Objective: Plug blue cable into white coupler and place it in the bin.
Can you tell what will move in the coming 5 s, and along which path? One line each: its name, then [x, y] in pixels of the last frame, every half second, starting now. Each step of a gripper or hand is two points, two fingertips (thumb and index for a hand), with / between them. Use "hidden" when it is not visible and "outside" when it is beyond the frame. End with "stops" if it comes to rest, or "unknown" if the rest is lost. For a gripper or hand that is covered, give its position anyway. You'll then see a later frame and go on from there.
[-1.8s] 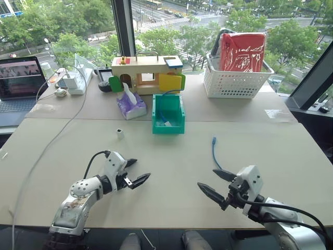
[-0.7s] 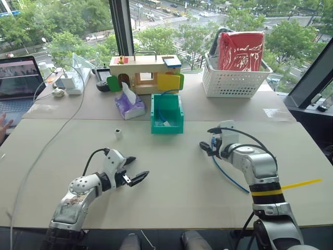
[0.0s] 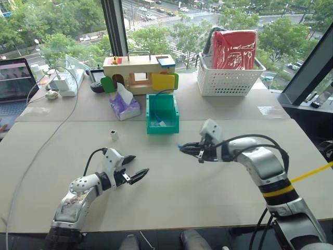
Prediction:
blue network cable: [204, 158] [190, 158] [182, 159] [183, 160] [186, 159] [202, 151] [213, 152] [216, 157] [214, 158] stops
left gripper: [136, 156]/[149, 169] [139, 162]/[152, 176] [146, 164]/[156, 181] [155, 162]/[162, 182] [164, 163]/[166, 179] [180, 156]/[181, 163] [191, 158]/[191, 162] [194, 162]/[195, 167] stops
right gripper: [182, 146]/[180, 149] [167, 157]/[165, 163] [162, 151]/[160, 165] [177, 133]/[172, 155] [197, 136]/[188, 154] [219, 149]/[208, 156] [218, 160]/[208, 161] [203, 163]/[195, 162] [195, 157]/[188, 157] [197, 155]/[190, 154] [197, 154]/[191, 153]
human hand: [7, 125]/[1, 119] [9, 124]/[3, 117] [12, 122]/[6, 115] [13, 120]/[8, 115] [12, 121]/[10, 116] [14, 120]/[12, 115] outside outside outside outside outside

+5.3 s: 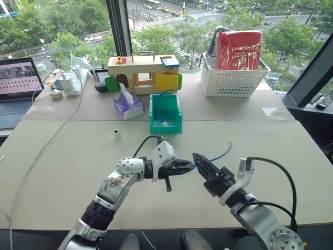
blue network cable: [214, 158] [216, 154] [223, 150] [220, 147] [215, 147] [215, 146] [215, 144] [222, 145] [223, 149] [218, 150] [215, 149]
small white coupler: [119, 134] [119, 134] [119, 134] [119, 134] [123, 134] [126, 133] [131, 133] [164, 155] [187, 169] stops
left gripper: [194, 163]/[195, 167] [195, 161]/[196, 166] [162, 150]/[170, 164] [106, 148]/[121, 157] [110, 136]/[126, 144] [119, 131]/[133, 138] [130, 131]/[138, 135] [166, 153]/[169, 159] [189, 168]/[191, 175] stops
right gripper: [197, 154]/[192, 153] [199, 158]/[196, 158] [204, 154]/[201, 154] [199, 154]/[196, 155] [196, 154]/[193, 155] [196, 154]/[193, 154] [195, 152]/[193, 152] [202, 152]/[200, 153] [203, 157]/[201, 158] [200, 159]/[197, 159] [197, 158]/[195, 159]

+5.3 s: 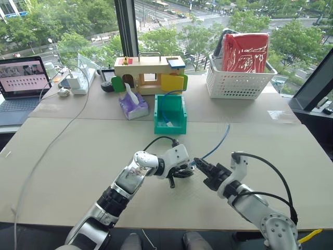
blue network cable: [213, 149] [216, 149] [216, 150] [215, 151] [213, 152] [212, 150] [211, 149] [212, 149] [210, 153] [210, 155] [208, 155]
small white coupler: [189, 168] [189, 168] [188, 168] [187, 169] [186, 169] [186, 169] [185, 171] [187, 174] [189, 177] stops
left gripper: [191, 168]/[194, 173] [191, 168]/[193, 173] [190, 168]/[192, 173] [188, 167]/[191, 173] [188, 167]/[190, 174] [187, 167]/[190, 174] [187, 169]/[190, 176] [188, 172]/[191, 179] [190, 175]/[194, 182] stops
right gripper: [196, 158]/[194, 159] [198, 157]/[196, 159] [198, 158]/[196, 159] [197, 158]/[195, 159] [196, 159]/[194, 161] [195, 160]/[193, 161] [194, 161]/[191, 162] [195, 166]/[193, 167] [194, 169]/[192, 170] stops

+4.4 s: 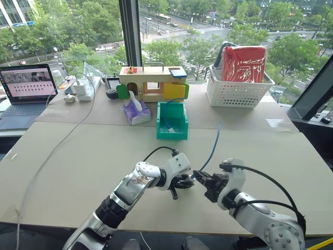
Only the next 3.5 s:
blue network cable: [211, 155] [207, 155] [213, 153] [227, 130] [199, 85] [177, 94] stops
small white coupler: [190, 179] [188, 179] [192, 175] [199, 156] [182, 114] [178, 123] stops
left gripper: [191, 177]/[195, 184] [189, 177]/[193, 184] [184, 169]/[192, 181] [177, 162]/[186, 178] [160, 155]/[171, 169] [149, 154]/[162, 167] [138, 141]/[152, 152] [134, 136]/[148, 148]
right gripper: [195, 170]/[193, 171] [193, 170]/[190, 171] [199, 165]/[197, 166] [209, 144]/[206, 144] [188, 101]/[185, 103] [180, 93]/[171, 96] [213, 116]/[202, 125] [228, 139]/[214, 152]

